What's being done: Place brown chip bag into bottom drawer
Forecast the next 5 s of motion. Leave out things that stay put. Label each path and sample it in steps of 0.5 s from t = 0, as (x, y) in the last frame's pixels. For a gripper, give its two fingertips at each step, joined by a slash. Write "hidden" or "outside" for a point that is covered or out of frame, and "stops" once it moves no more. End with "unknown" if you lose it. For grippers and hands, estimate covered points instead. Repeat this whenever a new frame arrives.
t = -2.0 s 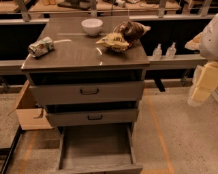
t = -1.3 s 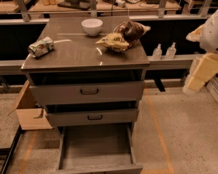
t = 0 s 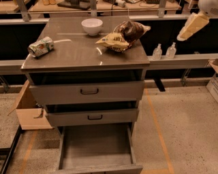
robot gripper: (190, 0)/(180, 39) (183, 0)/(177, 41) (171, 0)/(169, 42) (157, 0)/(160, 44) (146, 0)/(153, 43) (139, 0)/(147, 44) (129, 0)/(140, 45) (121, 4)/(133, 46) (116, 9)/(130, 48) (115, 19)/(125, 44) (114, 29)/(120, 40)

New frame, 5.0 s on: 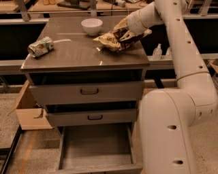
brown chip bag: (122, 38) (123, 38) (127, 34) (132, 30) (131, 32) (131, 28) (129, 20) (106, 39) (84, 58) (83, 77) (83, 95)
robot gripper: (114, 29)/(120, 40) (116, 31)/(120, 37) (122, 25)/(124, 31) (130, 18)/(131, 25) (130, 19)/(131, 26) (131, 14)/(132, 22) (130, 2)/(130, 12) (108, 21)/(108, 31) (86, 39)/(85, 50) (83, 61)/(83, 70) (80, 83)/(82, 90)

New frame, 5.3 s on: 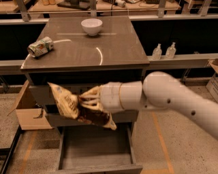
brown chip bag: (83, 108) (88, 128) (89, 134) (100, 142) (106, 145) (109, 145) (111, 145) (111, 145) (111, 145) (110, 145) (109, 145)
robot gripper: (79, 97)/(80, 104) (83, 117)/(85, 124) (84, 124)/(87, 131) (95, 133)/(97, 138) (101, 136)/(103, 141) (105, 137)/(107, 142) (107, 139)/(109, 142) (107, 139)/(109, 143) (107, 139)/(109, 143) (106, 139)/(108, 142) (104, 139)/(106, 142)

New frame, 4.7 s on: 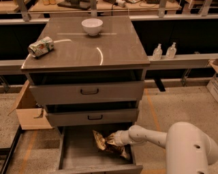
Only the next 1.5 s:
brown chip bag: (110, 145) (108, 145) (107, 146) (105, 148)
robot gripper: (105, 139)/(107, 142) (103, 139)/(105, 142) (105, 137)/(105, 147) (109, 133)/(107, 154)

